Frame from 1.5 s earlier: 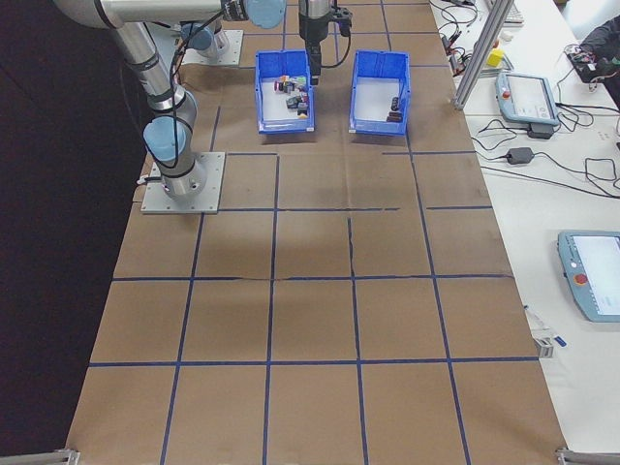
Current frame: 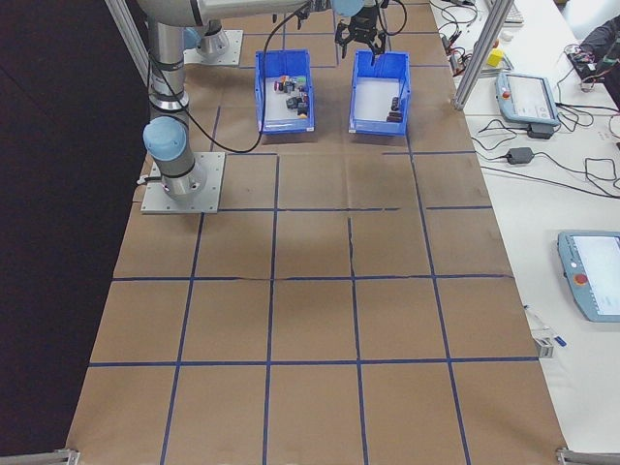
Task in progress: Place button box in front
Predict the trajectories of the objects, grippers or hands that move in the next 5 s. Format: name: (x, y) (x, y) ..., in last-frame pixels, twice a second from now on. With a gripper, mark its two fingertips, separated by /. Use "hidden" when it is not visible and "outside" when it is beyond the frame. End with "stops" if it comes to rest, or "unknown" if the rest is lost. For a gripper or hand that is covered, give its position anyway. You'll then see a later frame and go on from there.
blue bin with colorful buttons: (285, 92) (285, 92) (285, 92) (284, 92) (283, 93) (287, 85) (293, 74) (312, 65) (336, 59) (368, 63) (374, 72)
blue bin with dark parts: (380, 93) (380, 93) (380, 93) (380, 93) (380, 93) (390, 91) (403, 89) (405, 111) (401, 136) (372, 153) (363, 154)
robot's left gripper: (277, 22)/(300, 29) (257, 52)/(281, 54) (252, 69)/(275, 68) (253, 79)/(269, 79) (257, 86)/(258, 86) (257, 82)/(257, 82) (267, 66)/(267, 66) (286, 51)/(286, 51) (312, 49)/(312, 49) (342, 59)/(342, 59) (356, 69)/(358, 68)
robot's right gripper: (345, 58)/(372, 65) (348, 46)/(374, 49) (344, 51)/(368, 53) (348, 70)/(370, 70) (355, 79)/(363, 78) (359, 76)/(363, 76) (373, 72)/(376, 71) (383, 87)/(387, 87) (371, 118)/(374, 117) (338, 134)/(341, 134) (321, 136)/(324, 135)

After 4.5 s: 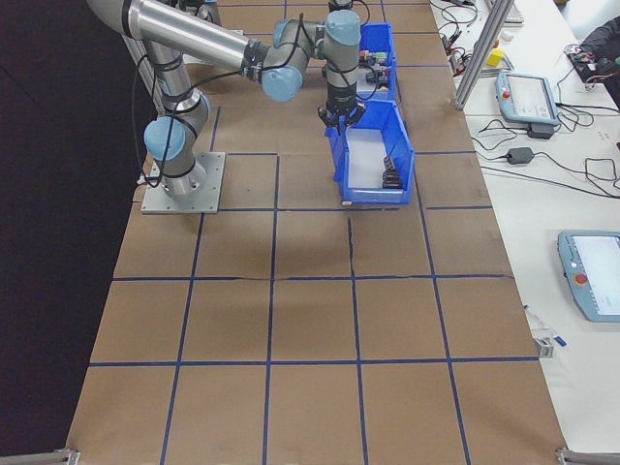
blue bin with colorful buttons: (368, 63) (374, 71) (379, 80) (381, 84) stops
blue bin with dark parts: (372, 153) (364, 154) (355, 155) (346, 154) (335, 150) (325, 146) (318, 132) (310, 118) (305, 105) (309, 100) (311, 99)
robot's left gripper: (341, 58)/(342, 58) (356, 68)/(358, 68) (355, 73)/(362, 72) (346, 70)/(369, 69) (342, 43)/(365, 44) (332, 1)/(347, 11) outside outside stops
robot's right gripper: (339, 134)/(342, 134) (321, 136)/(325, 135) (319, 136)/(322, 136) (319, 136)/(322, 136) (312, 134)/(315, 134) (295, 127)/(299, 127) (286, 111)/(290, 111) (277, 97)/(282, 97) (278, 89)/(282, 89) (283, 82)/(286, 82) (284, 87)/(292, 86)

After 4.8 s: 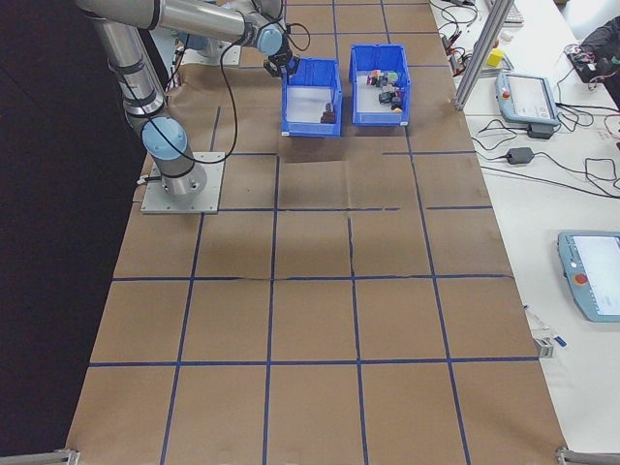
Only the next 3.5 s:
robot's right gripper: (286, 85)/(290, 84) (276, 87)/(299, 83) (276, 84)/(299, 80) (274, 79)/(299, 76) (293, 79)/(316, 82) (305, 69)/(322, 83) (304, 66)/(307, 87) (307, 71)/(305, 91)

